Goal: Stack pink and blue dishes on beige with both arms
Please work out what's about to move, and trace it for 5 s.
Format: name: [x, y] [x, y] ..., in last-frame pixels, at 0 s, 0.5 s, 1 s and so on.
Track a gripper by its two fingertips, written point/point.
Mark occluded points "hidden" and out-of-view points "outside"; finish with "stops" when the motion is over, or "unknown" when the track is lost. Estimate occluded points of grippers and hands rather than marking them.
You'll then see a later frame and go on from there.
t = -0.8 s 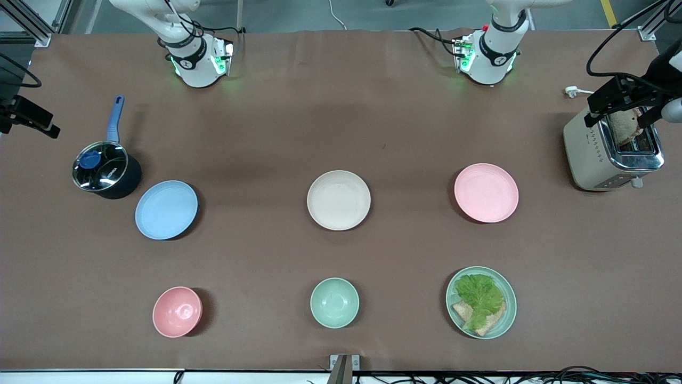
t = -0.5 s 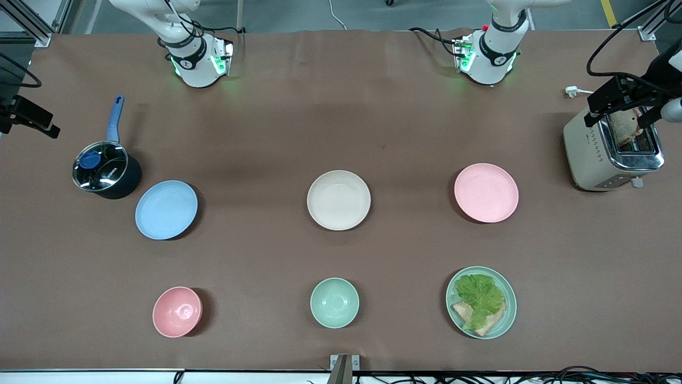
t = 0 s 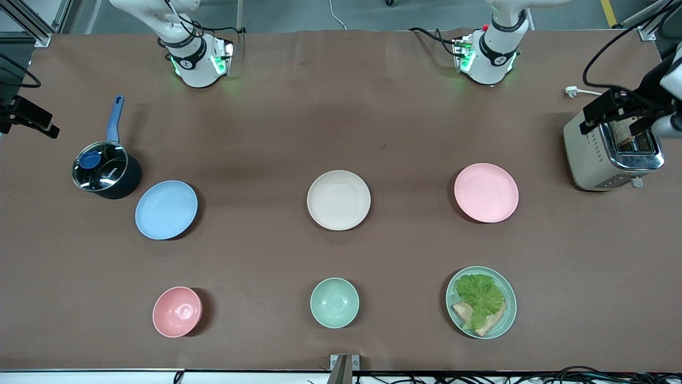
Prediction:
pink plate: [486, 193] [486, 193] [486, 193] [485, 193] [480, 194] [460, 198] [396, 198] [352, 198] [339, 199] stops
blue plate: [166, 209] [166, 209] [166, 209] [166, 209] [167, 209] [167, 210] [146, 210] [163, 210] [227, 199] [293, 183] [331, 183]
robot's left gripper: [583, 131]/[629, 132] [553, 186]/[589, 191] [516, 206]/[543, 213] [499, 198]/[519, 204] [508, 202]/[511, 202] [490, 203]/[492, 203] [411, 192]/[413, 192] [377, 195]/[378, 194] [364, 195]/[377, 193] [430, 208]/[464, 206] [538, 191]/[580, 192]
robot's right gripper: [11, 130]/[55, 134] [30, 174]/[68, 173] [81, 214]/[111, 207] [117, 221]/[140, 213] [135, 221]/[152, 215] [144, 219]/[147, 218] [107, 214]/[108, 213] [123, 212]/[124, 212] [190, 199]/[191, 199] [268, 178]/[269, 178] [304, 181]/[306, 181]

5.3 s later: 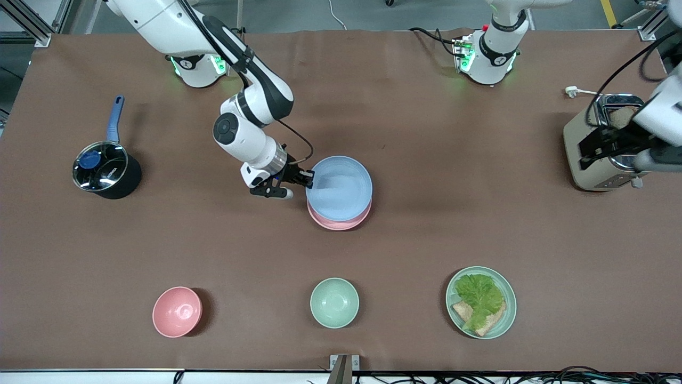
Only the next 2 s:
robot's left gripper: [583, 167]/[631, 170] [619, 141]/[670, 145] [617, 140]/[666, 143] [623, 122]/[673, 124] [621, 119]/[670, 120]
robot's right gripper: [310, 185]/[311, 186] [306, 186]/[316, 187] [248, 186]/[275, 188] [98, 166]/[133, 177] [16, 130]/[57, 139]

